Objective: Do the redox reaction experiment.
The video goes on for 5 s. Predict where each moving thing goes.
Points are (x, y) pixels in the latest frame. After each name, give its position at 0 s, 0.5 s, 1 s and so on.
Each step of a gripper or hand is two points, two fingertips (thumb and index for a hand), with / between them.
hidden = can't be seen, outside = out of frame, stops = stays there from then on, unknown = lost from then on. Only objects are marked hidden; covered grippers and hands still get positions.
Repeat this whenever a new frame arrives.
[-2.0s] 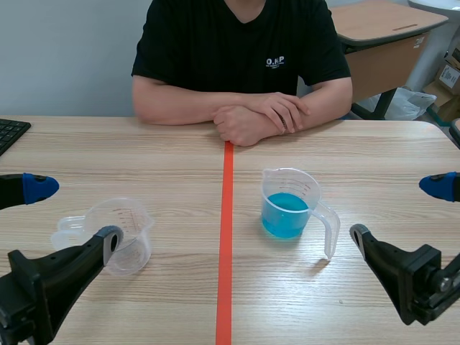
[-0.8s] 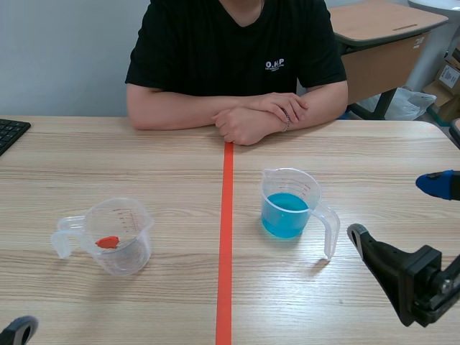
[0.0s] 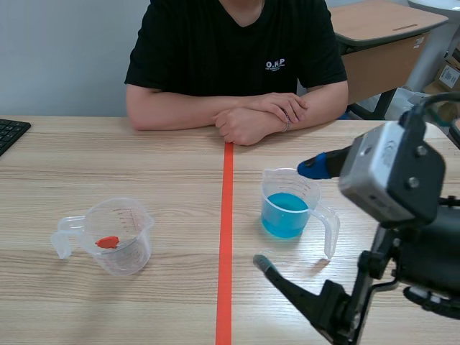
metal plate with red tab: (117, 246) (117, 246) (117, 246) (117, 246) (116, 239) (116, 225) (119, 199) (125, 135) (220, 101) (292, 111) (306, 127)
robot's right gripper: (263, 260)/(302, 178) (164, 296)/(189, 187) (130, 278)/(147, 183) (111, 263)/(126, 181) (113, 235)/(119, 204) (113, 207)/(114, 205) (111, 169)/(112, 166) (116, 82)/(117, 79) (223, 32)/(224, 29) (317, 56)/(318, 53) (332, 73)/(333, 71)

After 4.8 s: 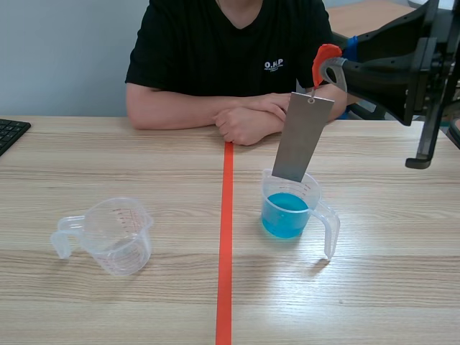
robot's left gripper: outside outside outside outside (53, 159)/(53, 159) (163, 158)/(163, 158) (190, 165)/(190, 165) (236, 160)/(236, 160) (255, 161)/(255, 161) (264, 161)/(264, 161) (260, 162)/(260, 162)

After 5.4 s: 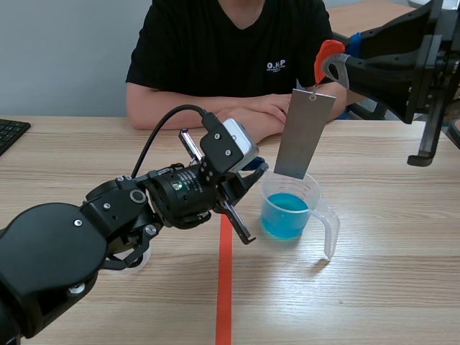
metal plate with red tab: (306, 124) (306, 124) (306, 124) (306, 130) (305, 143) (301, 158) (298, 166) (294, 174) (292, 181) (293, 177) (299, 159)
hand on the right: (290, 101)/(302, 115) (290, 101)/(302, 115) (290, 101)/(302, 114) (291, 101)/(305, 112) (293, 101)/(308, 109) stops
robot's left gripper: (260, 162)/(260, 162) (241, 166)/(241, 166) (102, 201)/(102, 201) outside outside outside stops
robot's right gripper: (331, 67)/(332, 64) (331, 67)/(332, 64) (331, 67)/(332, 64) (329, 74)/(330, 72) (326, 95)/(327, 93) (313, 122)/(314, 120) (303, 139)/(304, 138) (303, 140)/(304, 139) (303, 140)/(304, 139) (303, 142)/(304, 141) (320, 110)/(320, 109)

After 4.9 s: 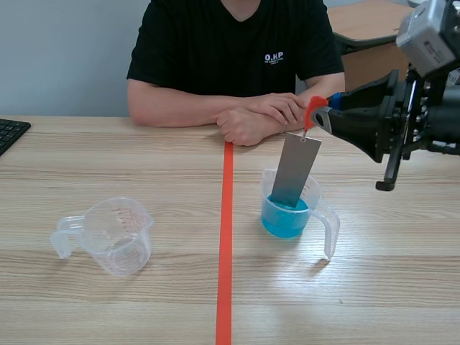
metal plate with red tab: (298, 162) (303, 144) (311, 131) (317, 122) (319, 117) stops
robot's left gripper: outside outside outside outside (51, 244)/(51, 244) (155, 160)/(155, 160) (212, 159)/(212, 159) (240, 151)/(240, 151) (255, 154)/(255, 154) (265, 154)/(265, 154) (267, 151)/(267, 151)
robot's right gripper: (317, 116)/(318, 115) (330, 89)/(330, 87) (343, 72)/(344, 71) (349, 63)/(350, 61) (354, 54)/(355, 52) stops

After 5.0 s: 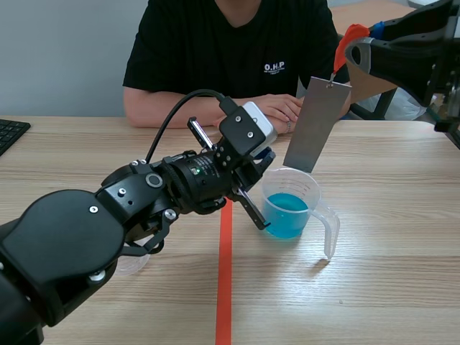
metal plate with red tab: (320, 114) (320, 114) (320, 114) (320, 114) (319, 117) (311, 138) (300, 170) (291, 184) (290, 183) (290, 183) (294, 180)
robot's left gripper: (267, 151)/(267, 151) (268, 150)/(268, 150) (264, 159)/(264, 159) (214, 145)/(214, 145) (34, 251)/(34, 251) outside outside outside outside stops
robot's right gripper: (354, 51)/(355, 49) (354, 51)/(355, 49) (354, 51)/(355, 49) (354, 51)/(355, 49) (354, 51)/(355, 49) (334, 84)/(334, 82) (318, 125)/(319, 123) (300, 149)/(301, 148) (301, 146)/(302, 145) (301, 146)/(302, 145) (304, 144)/(305, 143)

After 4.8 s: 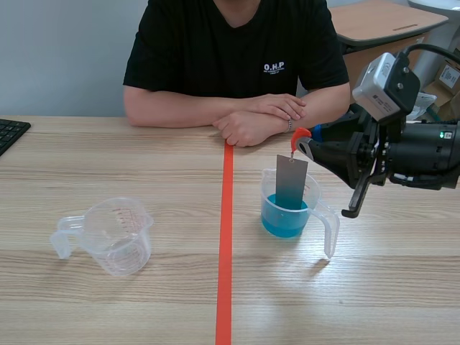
metal plate with red tab: (290, 183) (297, 174) (295, 158) (292, 145) (305, 125) (315, 106) stops
robot's left gripper: outside outside outside outside outside outside outside outside (45, 195)/(45, 195) (177, 173)/(177, 173) (208, 166)/(208, 166)
robot's right gripper: (301, 146)/(302, 145) (315, 136)/(316, 135) (311, 120)/(312, 118) (308, 102)/(309, 100) (331, 61)/(332, 59) (344, 38)/(346, 36) stops

